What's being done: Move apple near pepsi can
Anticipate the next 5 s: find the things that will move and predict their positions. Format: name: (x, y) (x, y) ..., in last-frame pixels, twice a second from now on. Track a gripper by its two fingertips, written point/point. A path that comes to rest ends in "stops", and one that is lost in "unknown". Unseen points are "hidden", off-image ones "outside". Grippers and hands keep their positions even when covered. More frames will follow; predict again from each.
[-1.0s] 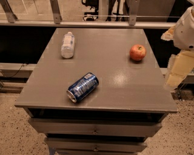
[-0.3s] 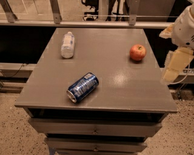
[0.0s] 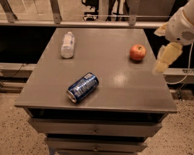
red apple: (138, 53) (138, 53) (138, 53) (138, 53) (138, 52) (136, 52) (135, 51) (127, 53) (112, 57) (107, 65) (103, 73)
robot gripper: (156, 73)/(155, 33) (143, 67)/(146, 36) (135, 64)/(141, 39) (134, 60)/(140, 42) (133, 57)/(134, 48) (131, 56)/(132, 47) (130, 54)/(131, 46) (123, 56)/(124, 47) (107, 60)/(108, 50) (103, 69)/(104, 58) (99, 78)/(99, 66)

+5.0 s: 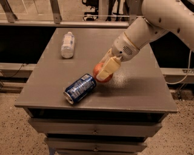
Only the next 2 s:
red apple: (103, 73) (103, 75) (104, 77) (104, 77) (105, 79)
robot gripper: (99, 78)/(99, 66) (100, 81)/(99, 67) (100, 83)/(99, 68) (101, 84)/(100, 66) (106, 88)/(103, 58)

